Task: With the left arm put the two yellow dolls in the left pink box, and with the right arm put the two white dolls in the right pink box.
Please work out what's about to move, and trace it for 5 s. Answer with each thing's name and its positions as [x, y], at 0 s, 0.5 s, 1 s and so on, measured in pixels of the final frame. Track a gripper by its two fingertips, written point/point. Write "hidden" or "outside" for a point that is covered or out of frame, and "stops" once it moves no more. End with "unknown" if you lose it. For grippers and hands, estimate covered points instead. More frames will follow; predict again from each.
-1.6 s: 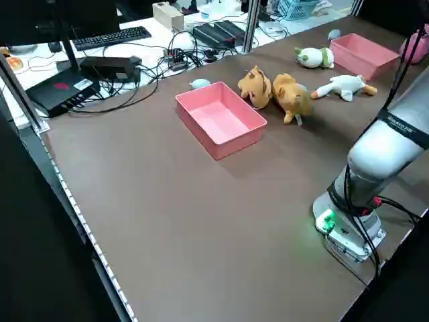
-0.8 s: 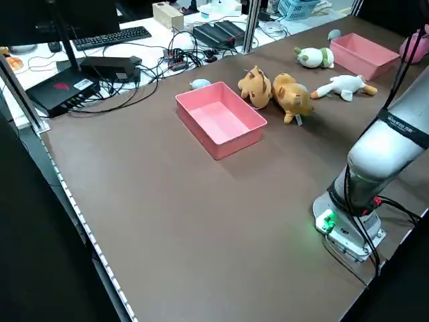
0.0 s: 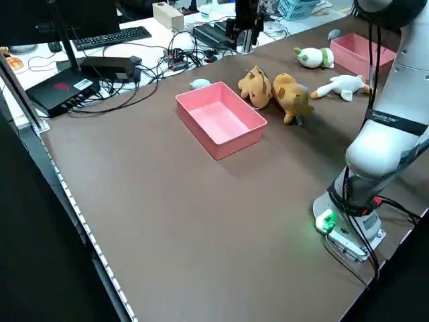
yellow plush doll with brown stripes: [255, 87] [255, 87] [255, 86] [254, 82] [252, 79] [234, 79] [221, 91] [217, 112] [216, 116] [215, 118] [214, 120]
white and green plush doll: [315, 58] [315, 58] [315, 58] [315, 58] [315, 58] [315, 58] hidden hidden hidden hidden [369, 53]
left gripper: [233, 46]/[255, 44] [245, 62]/[265, 60] [252, 70]/[268, 68] [251, 67]/[262, 65] [250, 64]/[255, 62] [230, 63]/[234, 61] [214, 75]/[218, 73] [209, 98]/[213, 96] [223, 88]/[231, 86] [239, 77]/[251, 73] [254, 65]/[271, 61]
right gripper: outside outside [342, 62]/[355, 67] [331, 57]/[343, 63] [320, 53]/[332, 59] [320, 53]/[326, 57] [324, 46]/[328, 48] [330, 30]/[333, 32] [344, 35]/[349, 37] [358, 41]/[365, 45] [372, 47]/[381, 52]

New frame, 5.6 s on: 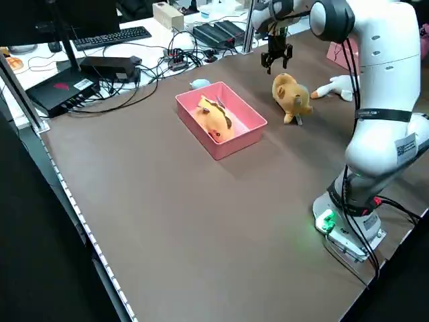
yellow plush doll: [292, 97] [292, 97] [291, 98] [281, 98] [270, 98] [258, 90] [245, 83] [236, 81] [235, 91] [234, 101] [234, 103]
white plush goose: [345, 86] [345, 86] [344, 86] [343, 87] [343, 84] [347, 64] [352, 44] [355, 31] hidden hidden hidden
left gripper: [269, 73]/[285, 68] [273, 80]/[287, 75] [276, 86]/[287, 80] [269, 83]/[275, 80] [261, 80]/[264, 78] [249, 71]/[253, 69] [238, 62]/[241, 60] [229, 60]/[233, 58] [225, 72]/[228, 71] [221, 84]/[224, 83] [215, 83]/[223, 80]
right gripper: [362, 55]/[375, 61] [357, 63]/[370, 69] [352, 70]/[365, 76] [349, 76]/[357, 79] [347, 78]/[351, 80] [351, 57]/[355, 59] [356, 36]/[360, 38] [360, 24]/[364, 26] [363, 30]/[367, 32] [366, 36]/[370, 38] [366, 37]/[374, 40]

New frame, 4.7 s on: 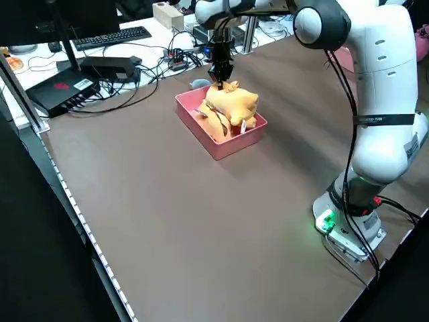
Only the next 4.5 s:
left gripper: [219, 89]/[223, 87] [212, 80]/[223, 76] [209, 66]/[225, 62] [211, 45]/[228, 42] [223, 29]/[239, 26] [230, 22]/[246, 19] [236, 19]/[253, 16] [240, 17]/[257, 14] [241, 19]/[258, 16] [242, 21]/[259, 18]
right gripper: [367, 38]/[371, 40] [366, 36]/[375, 40] [369, 29]/[381, 35] [376, 17]/[389, 23] outside outside outside outside outside outside

